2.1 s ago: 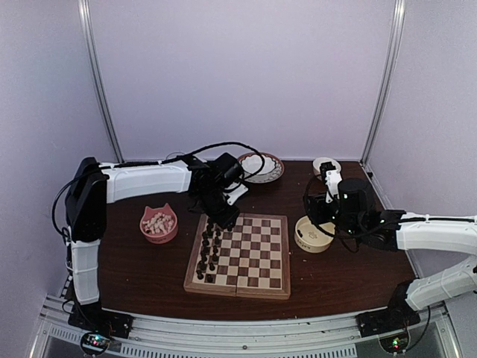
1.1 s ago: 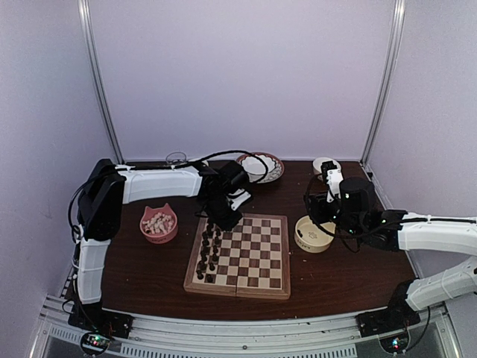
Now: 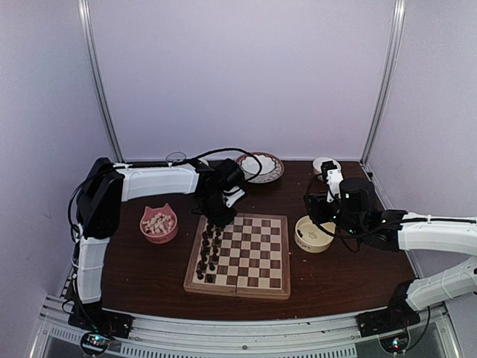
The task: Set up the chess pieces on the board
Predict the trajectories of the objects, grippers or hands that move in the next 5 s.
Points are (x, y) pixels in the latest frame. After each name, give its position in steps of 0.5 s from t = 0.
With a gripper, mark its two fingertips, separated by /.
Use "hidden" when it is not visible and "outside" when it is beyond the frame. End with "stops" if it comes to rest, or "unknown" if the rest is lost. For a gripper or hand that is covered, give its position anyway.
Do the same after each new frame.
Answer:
robot's left gripper: (222, 222)/(225, 225) (220, 222)/(223, 224) (219, 222)/(223, 226) (219, 217)/(226, 223) (213, 201)/(223, 209) (213, 199)/(224, 208) (212, 199)/(223, 208) stops
robot's right gripper: (305, 197)/(320, 194) (305, 197)/(320, 194) (305, 197)/(320, 194) (304, 198)/(319, 195) (305, 204)/(317, 201) (302, 231)/(309, 230) (315, 227)/(315, 227) (326, 239)/(326, 239) (305, 243)/(305, 243) (304, 231)/(307, 230) (305, 222)/(313, 219)

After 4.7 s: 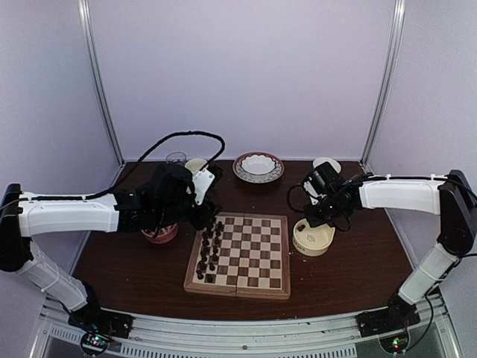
robot's left gripper: (210, 199)/(221, 208) (209, 196)/(220, 205) (209, 196)/(220, 205) (209, 196)/(220, 205) (209, 196)/(220, 205) (209, 196)/(220, 205) (210, 197)/(221, 205) (210, 197)/(221, 206) (210, 197)/(222, 206) (219, 205)/(231, 214) (217, 205)/(232, 216)
robot's right gripper: (308, 219)/(314, 217) (301, 225)/(311, 222) (297, 231)/(307, 227) (307, 227)/(316, 224) (306, 224)/(315, 222) (298, 228)/(310, 224) (297, 225)/(307, 222) (300, 224)/(307, 222) (285, 228)/(292, 224) (267, 251)/(273, 245) (263, 250)/(273, 240)

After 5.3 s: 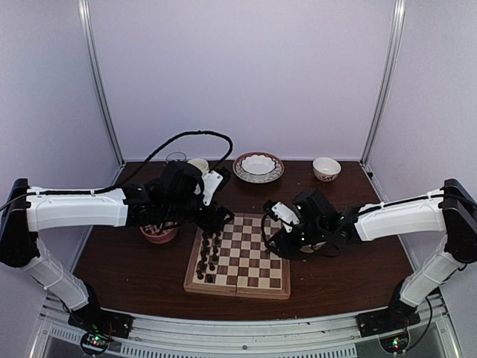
black chess pawn: (269, 249) (269, 249) hidden hidden hidden hidden hidden (265, 236) stops
robot's left gripper: (218, 205)/(233, 217) (247, 224)/(260, 236) (262, 242)/(273, 253) (262, 244)/(272, 254) (262, 246)/(271, 254) (265, 249)/(268, 252) (259, 247)/(262, 250) (260, 241)/(262, 244) (262, 240)/(264, 244) stops
robot's right gripper: (266, 246)/(275, 238) (297, 223)/(308, 218) (309, 215)/(320, 212) (312, 214)/(322, 211) (316, 211)/(326, 209) (312, 212)/(322, 210) (305, 216)/(313, 214) (278, 232)/(282, 231) (269, 231)/(272, 231) (263, 234)/(265, 235) (265, 234)/(266, 234)

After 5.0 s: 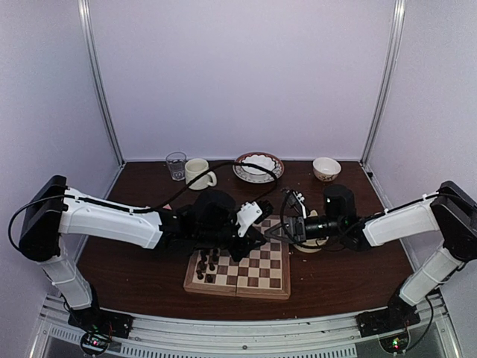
black chess pawn: (267, 238) (265, 235) (259, 220) hidden hidden hidden hidden hidden hidden hidden (221, 219)
robot's left gripper: (262, 238)/(265, 241) (249, 228)/(259, 241) (203, 192)/(217, 198) (177, 188)/(193, 192) stops
robot's right gripper: (265, 234)/(266, 234) (271, 231)/(272, 231) (255, 216)/(256, 215) (231, 217)/(233, 216) (224, 214)/(226, 212) (221, 212)/(222, 211) (221, 215)/(223, 214) (220, 215)/(222, 213) (218, 215)/(221, 212) (218, 215)/(222, 212) (261, 170)/(272, 164)

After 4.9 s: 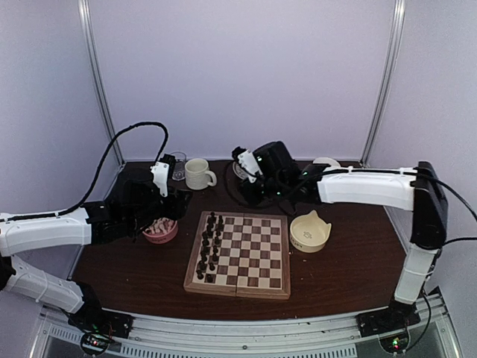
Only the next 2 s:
robot's left gripper: (175, 189)/(191, 193) (170, 186)/(194, 193) (156, 178)/(184, 186) (122, 190)/(149, 197) (108, 197)/(132, 201)
robot's right gripper: (240, 188)/(248, 183) (298, 193)/(326, 182) (332, 180)/(360, 176) (355, 193)/(378, 191) (353, 196)/(378, 195)

